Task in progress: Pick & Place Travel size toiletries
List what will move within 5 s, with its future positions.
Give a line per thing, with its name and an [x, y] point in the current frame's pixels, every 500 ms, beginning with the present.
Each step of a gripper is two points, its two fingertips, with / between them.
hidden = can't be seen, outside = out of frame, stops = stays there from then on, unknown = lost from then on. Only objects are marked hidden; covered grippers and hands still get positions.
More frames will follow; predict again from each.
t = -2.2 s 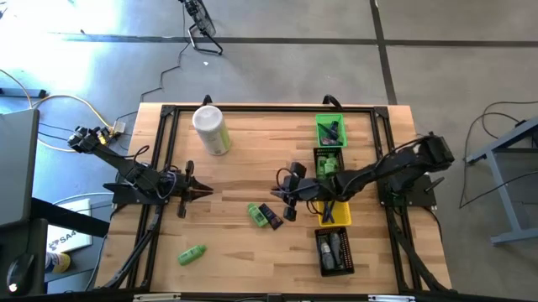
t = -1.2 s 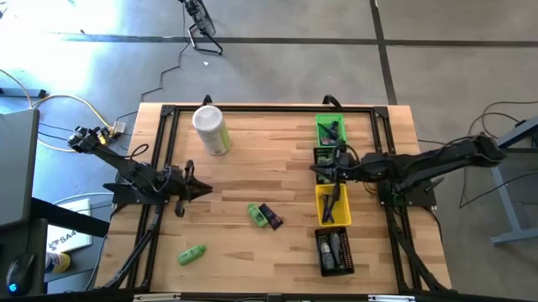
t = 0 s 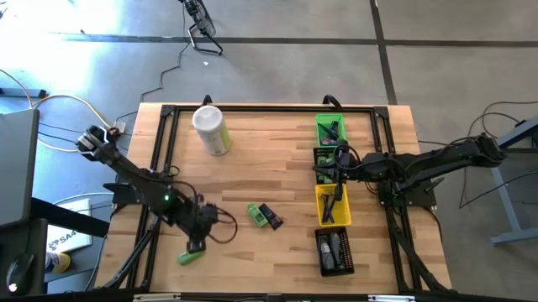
small green bottle: [192, 254] [192, 254] [192, 254] [192, 254] [192, 254] [191, 253] [191, 251] [190, 247] [190, 247] [190, 245] [193, 237]
robot's left gripper: [209, 226]/[209, 228] [200, 238]/[201, 243] [192, 237]/[197, 253] [187, 241]/[194, 256] [189, 246]/[196, 259] [184, 241]/[191, 254] [183, 237]/[189, 250] [185, 239]/[189, 247] [185, 239]/[189, 248] [186, 241]/[190, 250] [195, 234]/[198, 244]

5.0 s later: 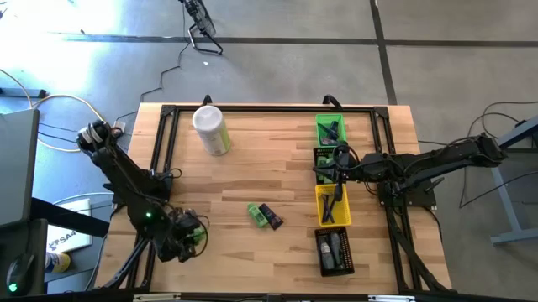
small green bottle: [193, 237] [203, 216] [223, 190] [242, 182] [257, 180] [261, 180] [262, 180] [262, 181] [261, 182] [261, 182] [273, 176]
robot's left gripper: [195, 234]/[198, 244] [207, 212]/[208, 222] [223, 184]/[226, 194] [245, 177]/[245, 188] [263, 176]/[263, 188] stops
robot's right gripper: [313, 169]/[313, 169] [313, 169]/[313, 169] [308, 170]/[308, 170] [290, 176]/[290, 176] [285, 178]/[285, 176] [281, 184]/[281, 165] [259, 192]/[259, 169] [255, 191]/[254, 173] stops

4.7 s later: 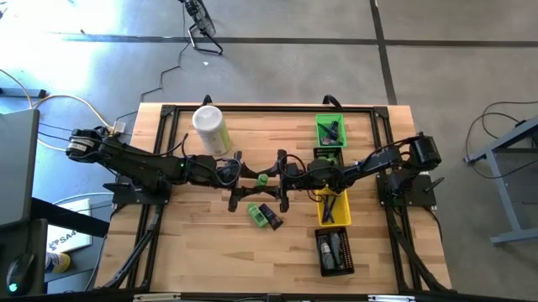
small green bottle: [261, 182] [281, 172] [301, 162] [315, 162] [326, 166] [328, 170] stops
robot's left gripper: [264, 178]/[264, 189] [264, 175]/[263, 190] [253, 166]/[253, 182] [251, 165]/[253, 180] [251, 165]/[252, 181] [251, 165]/[252, 181] [251, 165]/[252, 181] [239, 170]/[240, 183] [228, 191]/[227, 192] [215, 198]/[215, 198] [215, 200]/[215, 200]
robot's right gripper: [255, 187]/[254, 177] [254, 186]/[255, 176] [278, 165]/[282, 156] [316, 152]/[322, 146] [324, 160]/[331, 156] [322, 157]/[333, 150] [292, 170]/[294, 161] [288, 180]/[289, 174] [277, 189]/[278, 187] [265, 201]/[265, 200] [268, 205]/[268, 205]

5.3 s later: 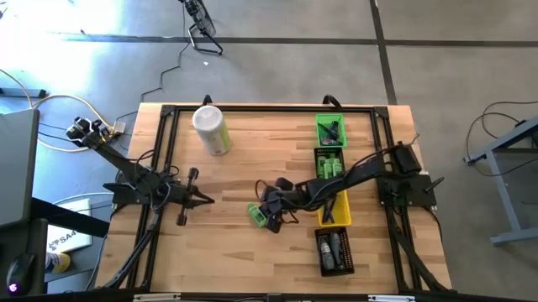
small dark tube: [271, 216] [271, 216] [271, 216] hidden hidden hidden hidden [296, 161] [308, 146] hidden hidden
robot's right gripper: [263, 208]/[263, 208] [264, 215]/[267, 205] [265, 209]/[270, 197] [266, 213]/[270, 202] [270, 210]/[274, 201] [271, 210]/[274, 203] [270, 203]/[273, 197] [286, 164]/[290, 158] [315, 132]/[321, 127] [324, 123]/[330, 120] [326, 131]/[332, 128]

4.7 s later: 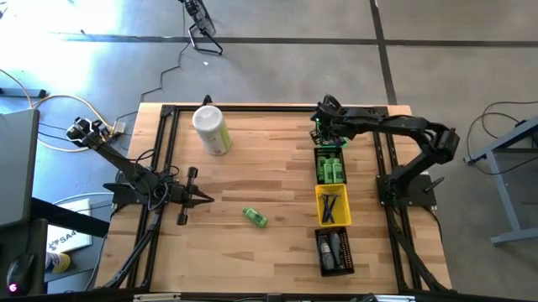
robot's right gripper: [326, 129]/[332, 126] [323, 129]/[329, 126] [318, 125]/[329, 120] [304, 132]/[310, 127] [289, 160]/[291, 156] [290, 185]/[290, 185] [270, 200]/[270, 200] [259, 214]/[259, 214] [258, 216]/[259, 216] [254, 223]/[257, 208] [253, 224]/[257, 206]

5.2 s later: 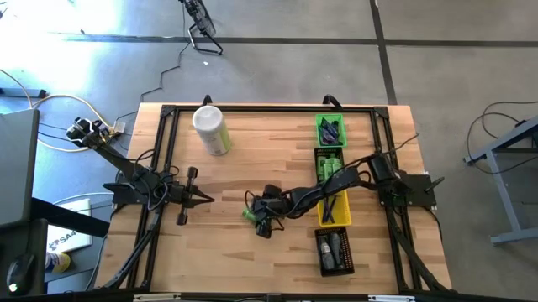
small green bottle: [255, 217] [256, 214] [256, 214] [267, 196] [300, 171] hidden hidden hidden [322, 167] stops
robot's right gripper: [253, 222]/[257, 205] [254, 218]/[257, 206] [255, 218]/[257, 210] [267, 201]/[270, 193] [306, 168]/[312, 161] [324, 165]/[331, 160] [324, 165]/[334, 161] [319, 164]/[329, 157] [311, 170]/[312, 170] [294, 184]/[294, 184] [312, 175]/[312, 175]

